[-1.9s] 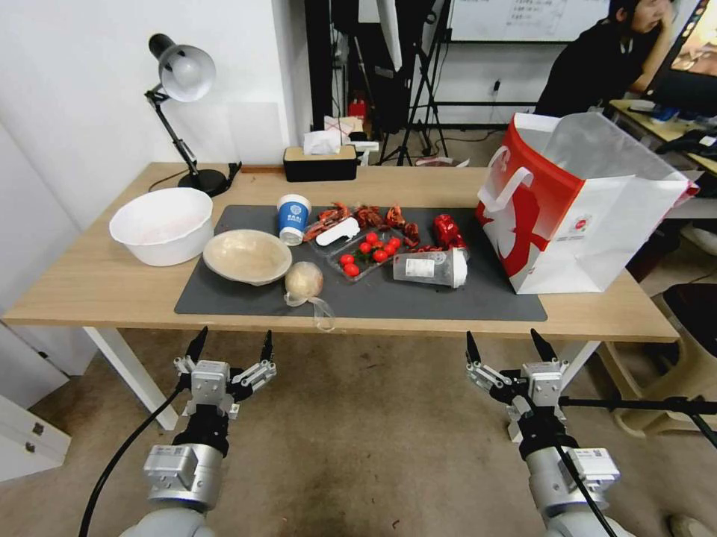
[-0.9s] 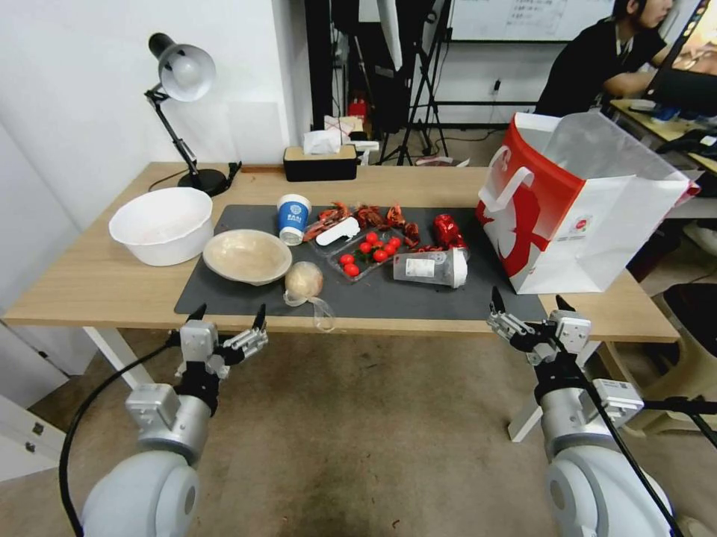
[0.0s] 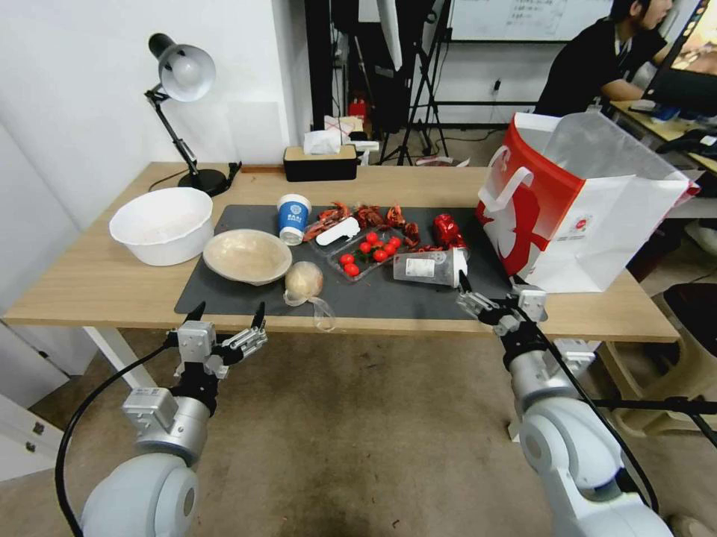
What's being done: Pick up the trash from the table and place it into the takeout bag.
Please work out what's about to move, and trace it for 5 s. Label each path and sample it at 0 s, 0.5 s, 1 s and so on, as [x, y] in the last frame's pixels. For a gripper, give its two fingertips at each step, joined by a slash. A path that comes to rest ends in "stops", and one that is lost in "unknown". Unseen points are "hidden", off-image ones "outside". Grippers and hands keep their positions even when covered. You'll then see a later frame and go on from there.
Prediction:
clear plastic cup with white lid: [430, 267] [430, 267] [430, 267] [428, 267] [422, 266] [425, 251] [431, 233] hidden hidden hidden hidden
robot's right gripper: [512, 272]/[460, 268] [490, 269]/[444, 271] [474, 269]/[434, 273] [466, 269]/[434, 273] [454, 271]/[441, 272] [450, 271]/[444, 272] [472, 234]/[466, 234] [580, 137]/[573, 137] [670, 139]/[655, 135] [672, 108]/[626, 95] [557, 179]/[501, 188]

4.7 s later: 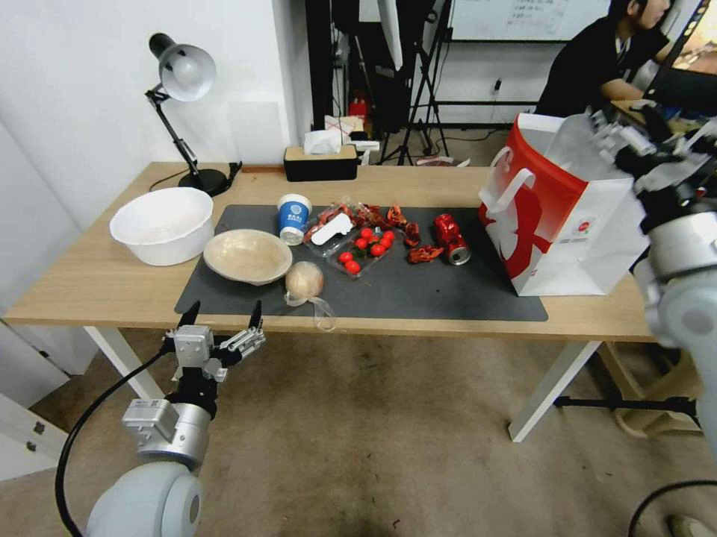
crushed red soda can: [451, 239] [451, 239] [451, 239] [451, 239] [451, 239] [451, 239] [451, 239] [451, 239] [451, 239] [467, 193] [483, 146]
robot's right gripper: [643, 105]/[592, 95] [546, 227]/[485, 237] [527, 296]/[467, 303] [521, 320]/[462, 323] [524, 283]/[470, 281] [512, 255]/[466, 251] [488, 245]/[447, 240] [475, 249]/[436, 244] [469, 251]/[441, 246] [466, 252]/[445, 249] [469, 197]/[449, 195]

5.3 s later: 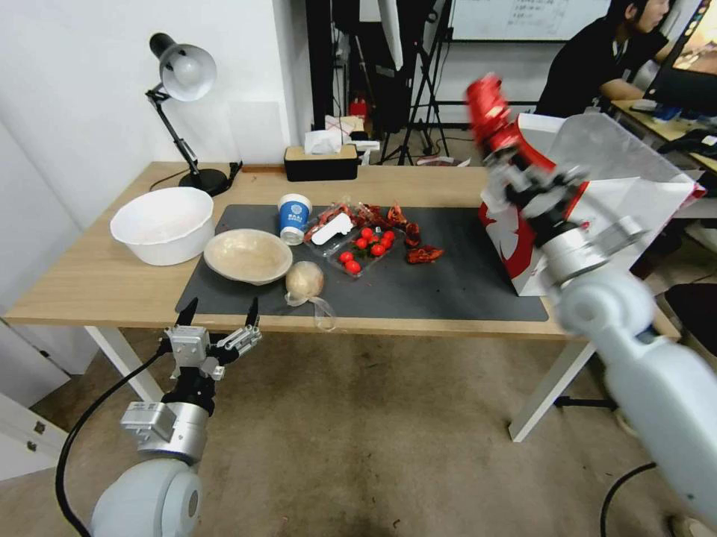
crushed red soda can: [493, 117] [607, 102] hidden hidden hidden hidden hidden hidden hidden hidden hidden
beige paper bowl: [248, 256] [248, 256] [248, 256] [248, 256] [248, 256] [248, 256] [248, 256] [248, 256] [248, 256] [248, 256] [262, 254]
robot's left gripper: [199, 299]/[256, 299] [200, 300]/[258, 299] [200, 300]/[258, 300] [201, 299]/[258, 300] [202, 301]/[260, 302] [203, 305]/[260, 306] [204, 306]/[260, 309] [204, 306]/[260, 308] [234, 294]/[276, 284] [243, 289]/[276, 270] [252, 280]/[266, 273]
robot's right gripper: [532, 126]/[510, 123] [594, 108]/[568, 103] [642, 141]/[596, 126] [654, 128]/[601, 108] [540, 170]/[488, 173] [532, 283]/[474, 285] [527, 306]/[470, 306] [522, 310]/[465, 310] [525, 306]/[467, 306] stops

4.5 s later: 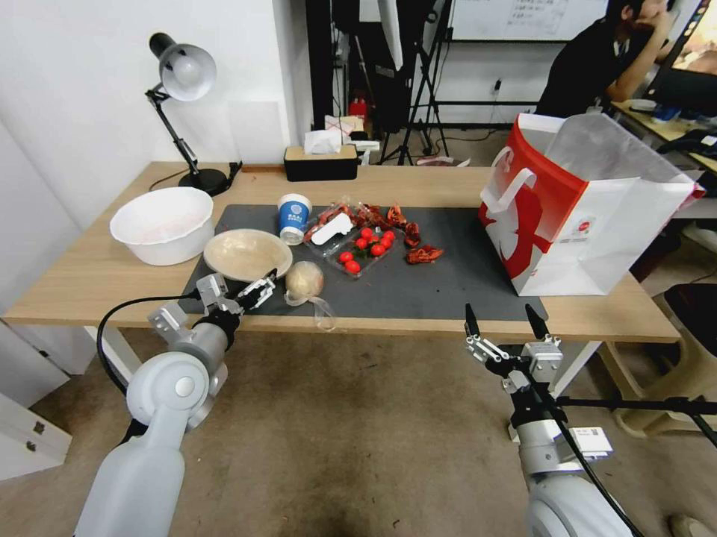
beige paper bowl: [248, 256] [262, 254] [280, 247] [328, 187] [408, 133] [529, 98] [613, 84] [640, 91] [615, 139] [598, 167] [594, 167]
bun in clear plastic bag: [306, 286] [312, 290] [325, 290] stops
robot's left gripper: [243, 289]/[276, 270] [252, 280]/[266, 273] [259, 274]/[259, 274] [263, 252]/[263, 251] [363, 155]/[363, 155] [479, 110]/[480, 111] [563, 95]/[564, 95] [581, 102]/[582, 102] [585, 113]/[591, 116] [553, 104]/[591, 118] [488, 70]/[547, 83]

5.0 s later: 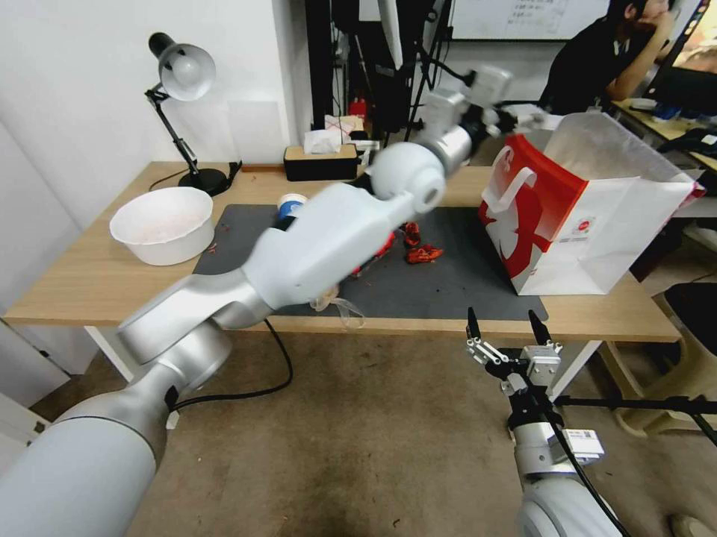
robot's left gripper: [488, 70]/[547, 83] [369, 50]/[422, 57] [299, 110]/[349, 121] [236, 177]/[286, 187] [203, 245]/[255, 251] [189, 302]/[243, 305] [184, 311]/[239, 314] [208, 306]/[261, 312] [250, 264]/[302, 274] [293, 265]/[337, 270] [304, 274]/[346, 280]
robot's right gripper: [531, 311]/[472, 308] [528, 313]/[469, 311] [524, 314]/[466, 313] [521, 316]/[462, 315] stops

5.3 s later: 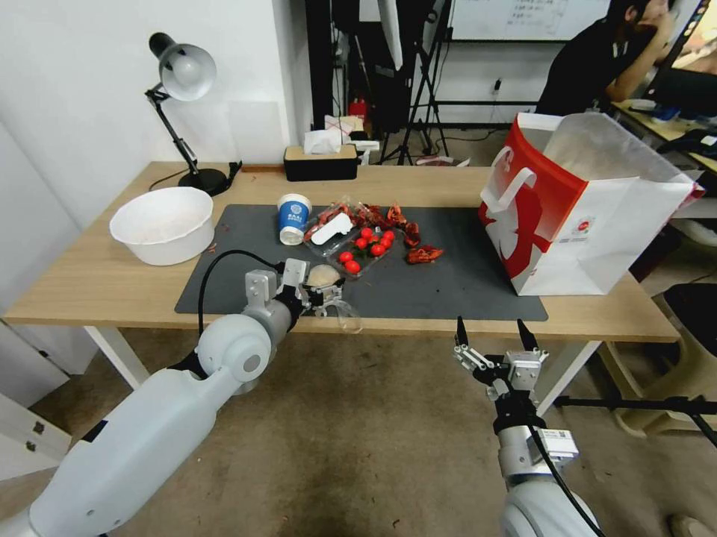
bun in clear plastic bag: [327, 290] [326, 290] [327, 283] [373, 210] [480, 148] [565, 126] [587, 138] [583, 143] hidden hidden hidden
robot's left gripper: [308, 276]/[342, 281] [316, 283]/[327, 285] [322, 274]/[324, 275] [367, 200]/[369, 201] [476, 127]/[478, 128] [568, 108]/[571, 109] [585, 125]/[587, 126] [566, 122]/[596, 134] [536, 104]/[594, 122] [421, 123]/[469, 138] [344, 146]/[388, 157]
robot's right gripper: [519, 319]/[462, 316] [520, 319]/[462, 316] [520, 320]/[462, 316] [522, 319]/[463, 315] [525, 317]/[467, 313] [528, 317]/[469, 313] [523, 313]/[465, 309] [519, 311]/[462, 308] [520, 311]/[462, 308] [510, 314]/[454, 312] [504, 318]/[449, 316]

